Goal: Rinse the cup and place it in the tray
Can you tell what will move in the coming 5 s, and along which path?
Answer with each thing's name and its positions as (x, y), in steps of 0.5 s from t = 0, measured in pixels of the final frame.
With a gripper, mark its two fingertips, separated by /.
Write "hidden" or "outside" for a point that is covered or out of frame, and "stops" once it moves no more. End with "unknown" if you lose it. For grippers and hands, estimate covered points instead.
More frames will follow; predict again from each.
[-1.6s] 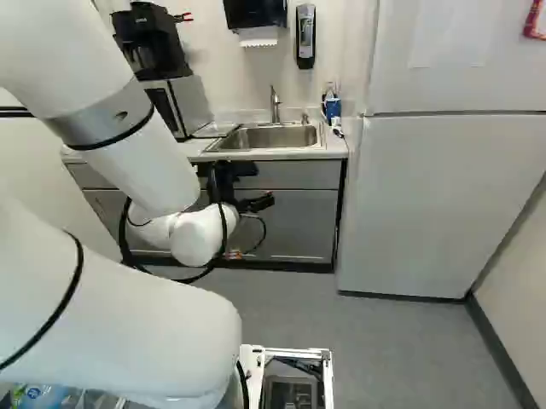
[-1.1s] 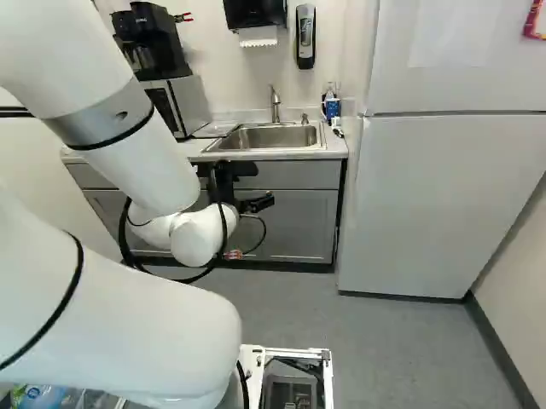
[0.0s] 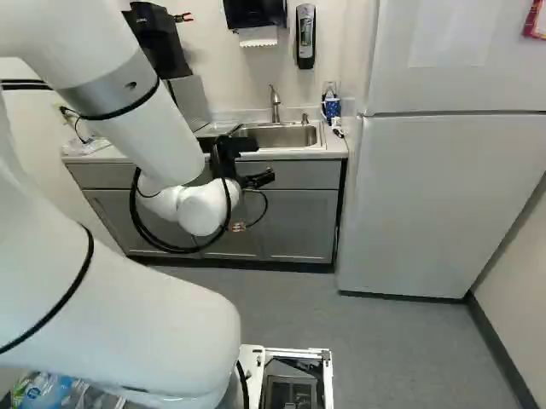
black robot gripper: (223, 170)/(270, 170) (222, 159)/(271, 160) (222, 148)/(271, 149) (221, 137)/(271, 138) (220, 126)/(271, 127) (220, 116)/(271, 117) (219, 106)/(271, 107) (219, 100)/(271, 101) (218, 95)/(271, 96) (218, 90)/(271, 91) (217, 83)/(271, 84)

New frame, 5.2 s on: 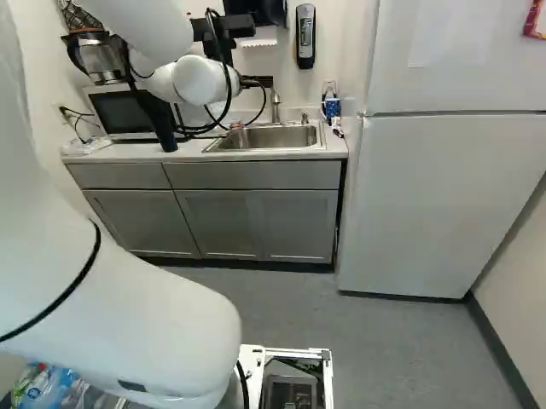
dark blue cup: (165, 135) (165, 135) (151, 140) (137, 145) (110, 157) (92, 164) (79, 170) (81, 170) (83, 170) hidden hidden
metal faucet handle: (274, 92) (274, 92) (269, 94) (264, 95) (255, 97) (250, 99) stops

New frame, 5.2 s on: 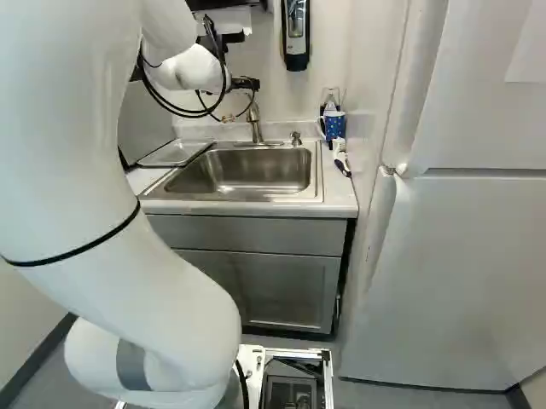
black robot gripper: (211, 84)/(258, 85) (208, 91)/(253, 93) (208, 95)/(252, 96) (210, 93)/(252, 94) (209, 88)/(251, 89) (208, 85)/(250, 86) (207, 84)/(249, 85) (202, 85)/(246, 86) (196, 86)/(241, 86) (191, 90)/(238, 91) (189, 103)/(237, 103)

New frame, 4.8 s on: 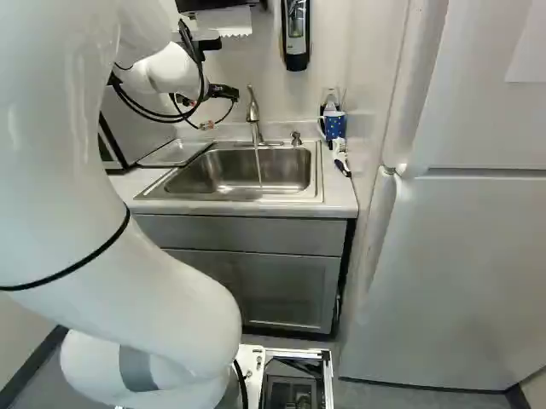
black robot gripper: (189, 95)/(236, 96) (189, 114)/(237, 112) (195, 134)/(240, 130) (201, 145)/(246, 140) (204, 153)/(250, 148) (194, 153)/(240, 148) (185, 153)/(230, 148) (173, 153)/(219, 147) (157, 155)/(204, 147) (142, 157)/(190, 147) (125, 160)/(174, 149)

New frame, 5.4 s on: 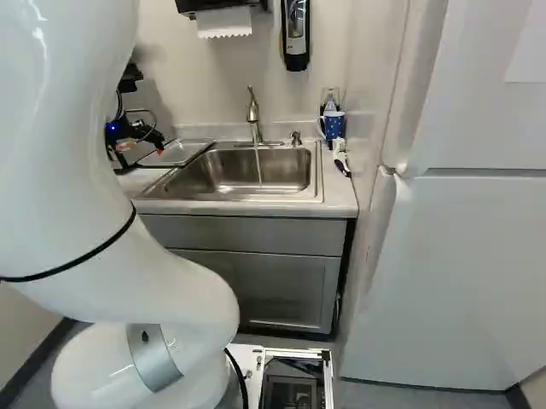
black robot gripper: (111, 163)/(160, 152) (95, 165)/(144, 155) (80, 167)/(127, 158) (66, 169)/(113, 160) (59, 168)/(106, 159) (54, 166)/(102, 156) (53, 163)/(101, 155) stops

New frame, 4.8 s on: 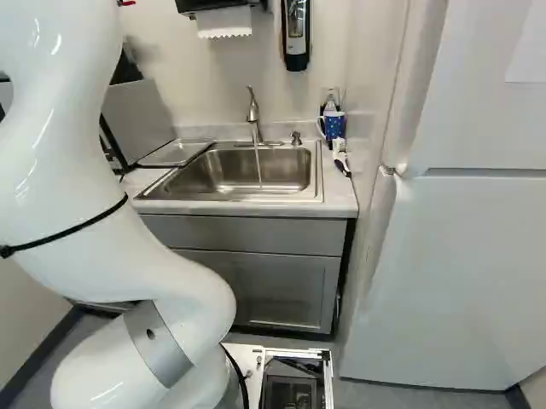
black robot gripper: (51, 160)/(99, 155) (52, 162)/(100, 157) (58, 162)/(96, 158) (60, 161)/(94, 158) (62, 153)/(96, 150) (74, 145)/(108, 142) (88, 141)/(122, 138) (104, 138)/(138, 135) (121, 135)/(155, 133) (139, 133)/(173, 131) (156, 130)/(190, 129)

